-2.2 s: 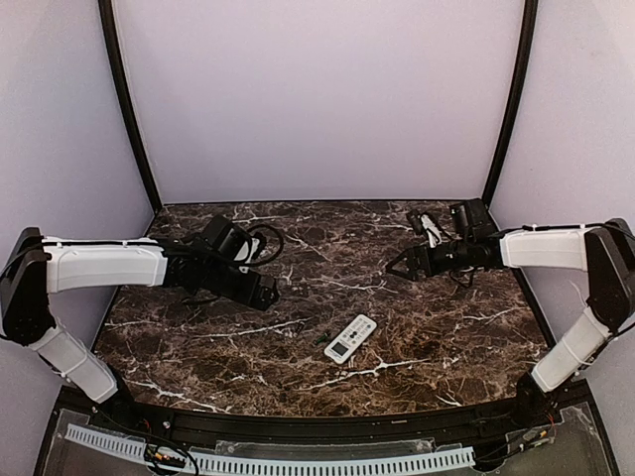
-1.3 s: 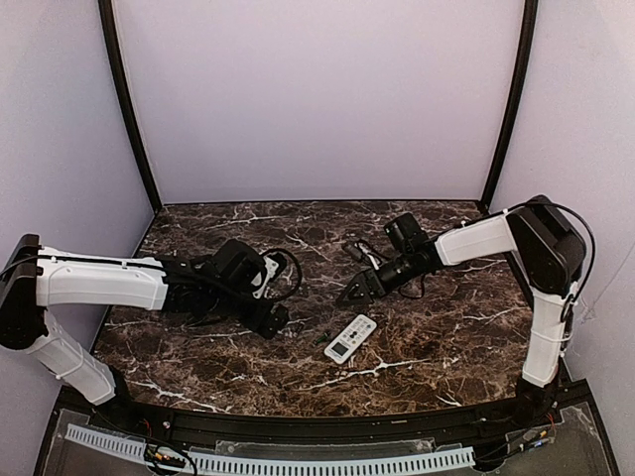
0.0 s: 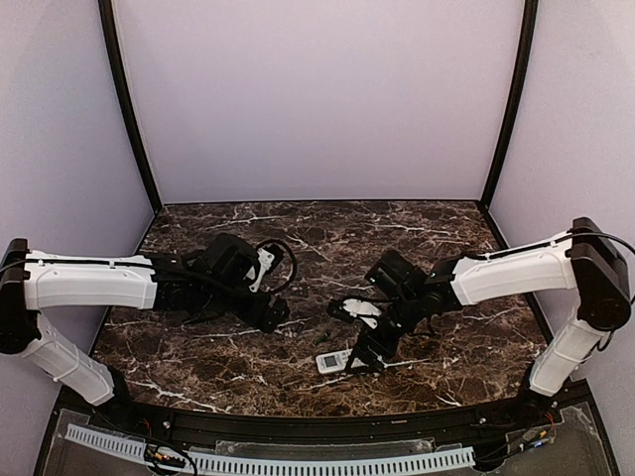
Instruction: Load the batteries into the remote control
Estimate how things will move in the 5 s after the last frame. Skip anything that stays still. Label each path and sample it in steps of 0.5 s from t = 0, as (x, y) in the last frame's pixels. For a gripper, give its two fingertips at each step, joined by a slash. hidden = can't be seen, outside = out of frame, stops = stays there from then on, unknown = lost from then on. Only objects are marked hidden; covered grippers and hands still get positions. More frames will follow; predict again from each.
white remote control: (347, 360) (348, 364) (348, 365) (343, 357) (330, 307) (313, 233) (314, 226) (312, 231) (313, 235) (327, 252) (347, 302)
grey battery cover: hidden hidden hidden hidden hidden hidden hidden hidden hidden (333, 280) (341, 318)
robot's left gripper: (254, 292)/(288, 313) (254, 291)/(288, 312) (252, 295)/(284, 311) (246, 284)/(276, 295) (234, 235)/(257, 248) (266, 224)/(273, 249) (293, 223)/(297, 238) (305, 213)/(307, 227) (312, 213)/(316, 221) (326, 230)/(338, 239) (359, 295)/(374, 306)
robot's right gripper: (347, 371)/(360, 342) (357, 369)/(367, 333) (361, 378)/(366, 348) (359, 377)/(362, 358) (319, 278)/(321, 264) (324, 253)/(315, 244) (325, 250)/(314, 241) (321, 257)/(312, 249) (324, 262)/(311, 250) (377, 217)/(393, 206) (412, 234)/(444, 230)

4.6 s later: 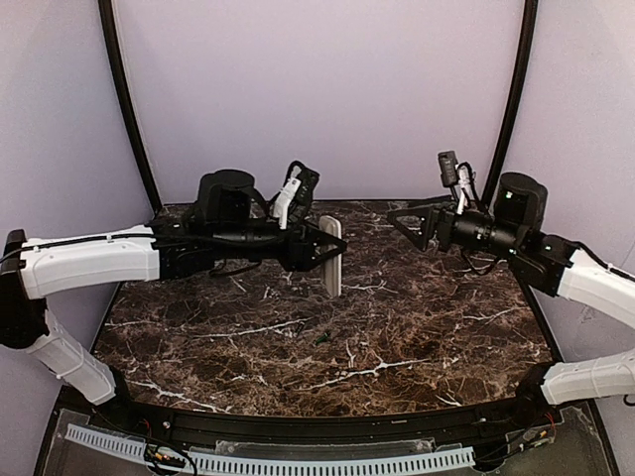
white remote control: (330, 256) (350, 310) (343, 305) (332, 292) (332, 295) (332, 296) (332, 297) (332, 297) (329, 301) stops
grey battery cover: (333, 280) (342, 324) (334, 316) (325, 302) (325, 304) (324, 304) (323, 304) (323, 304) (320, 309) stops
robot's left gripper: (333, 238)/(345, 247) (359, 300)/(374, 311) (340, 273)/(357, 282) (333, 278)/(349, 287) (332, 277)/(349, 286) (324, 276)/(353, 290) (276, 254)/(308, 263) (271, 273)/(299, 283) (283, 280)/(302, 287) (291, 298)/(306, 308) (295, 300)/(308, 311)
robot's right gripper: (388, 215)/(409, 205) (413, 235)/(445, 231) (406, 251)/(438, 247) (403, 252)/(435, 250) (398, 251)/(429, 248) (389, 252)/(418, 246) (363, 263)/(381, 260) (348, 266)/(358, 265) (336, 279)/(343, 278) (324, 274)/(330, 273) (340, 284)/(347, 282)

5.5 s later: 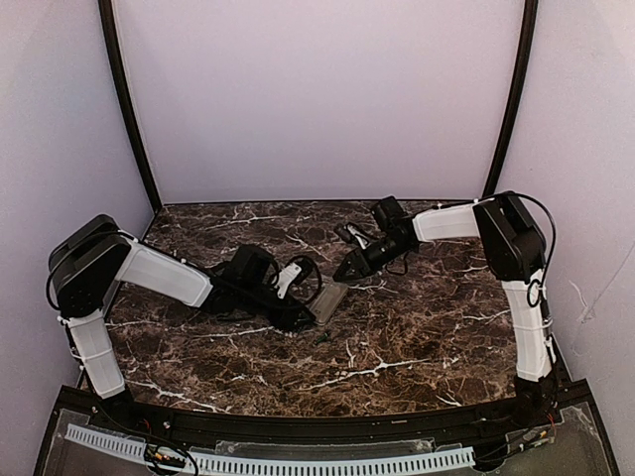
robot's left gripper: (303, 310)/(314, 320) (313, 316)/(323, 325) (306, 292)/(318, 314) (318, 304)/(320, 325) (320, 305)/(321, 322) (324, 308)/(324, 324) (326, 308)/(326, 324) (328, 307)/(327, 321) (321, 273)/(323, 288) (300, 279)/(306, 302) (301, 288)/(320, 308)
robot's right gripper: (335, 279)/(341, 278) (328, 285)/(333, 283) (328, 292)/(333, 289) stops

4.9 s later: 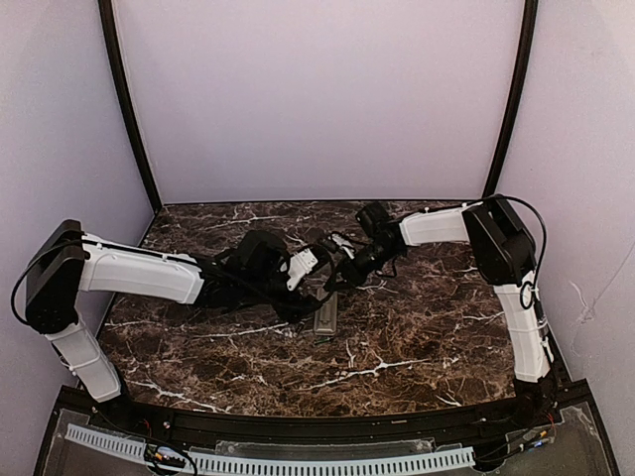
robot's left gripper: (304, 283)/(321, 306) (306, 298)/(327, 314) (312, 305)/(329, 317) (317, 314)/(328, 323) (316, 313)/(324, 320) (300, 293)/(308, 298) (256, 302)/(264, 307) (251, 297)/(268, 306) (278, 316)/(290, 325) (284, 329)/(294, 336) (280, 330)/(282, 332)
robot's right gripper: (327, 290)/(329, 287) (332, 292)/(335, 289) (338, 295)/(342, 292) (341, 297)/(344, 294) (342, 297)/(345, 294) (342, 297)/(346, 294) (343, 298)/(352, 293) (348, 291)/(360, 285) (352, 279)/(363, 273) stops

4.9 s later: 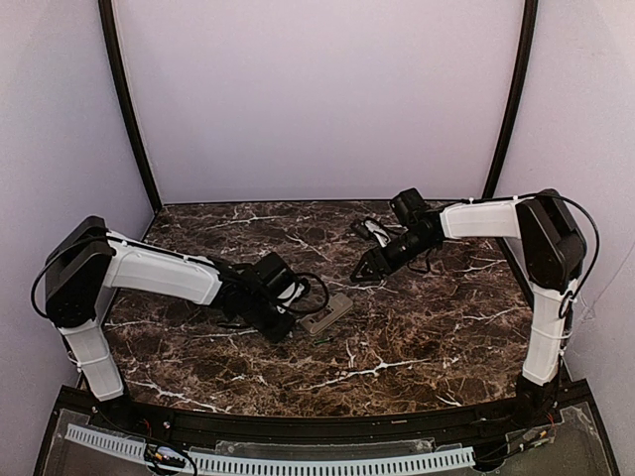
dark battery: (289, 336) (276, 348) (275, 355) (276, 356) (276, 356) (276, 356) (275, 350) (273, 342) (278, 339) stops
robot's left gripper: (284, 329)/(286, 331) (270, 343)/(272, 345) (274, 350)/(274, 353) (266, 330)/(270, 355) (240, 327)/(255, 346) (248, 354)/(260, 365) (263, 348)/(274, 357) (258, 332)/(269, 340) (267, 324)/(277, 332) (270, 320)/(280, 327) (271, 335)/(279, 340)

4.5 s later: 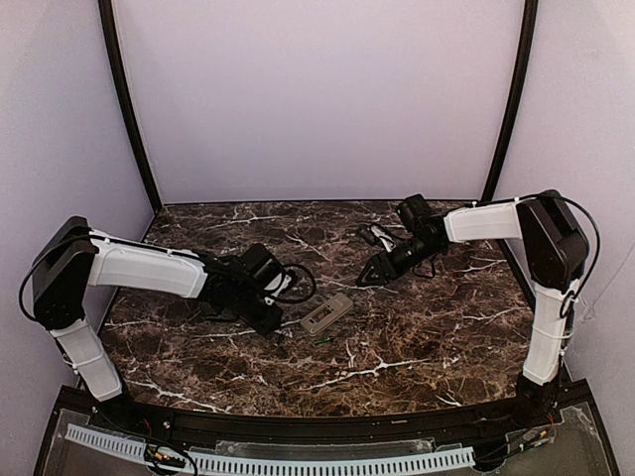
dark battery: (278, 339) (279, 340) (280, 340) (285, 329) (307, 314) (324, 309) (326, 311) (323, 315) (321, 318) stops
robot's left gripper: (269, 320)/(279, 327) (271, 337)/(279, 342) (278, 336)/(285, 341) (279, 333)/(281, 335) (316, 297)/(318, 299) (329, 306)/(330, 308) (331, 304)/(332, 305) (328, 310)/(329, 311) (325, 314)/(326, 315) (320, 315)/(324, 318) (318, 313)/(325, 318)
robot's right gripper: (358, 283)/(368, 279) (355, 286)/(363, 283) (347, 293)/(354, 291) (343, 298)/(349, 296) (343, 299)/(349, 297) (347, 297)/(354, 295) stops

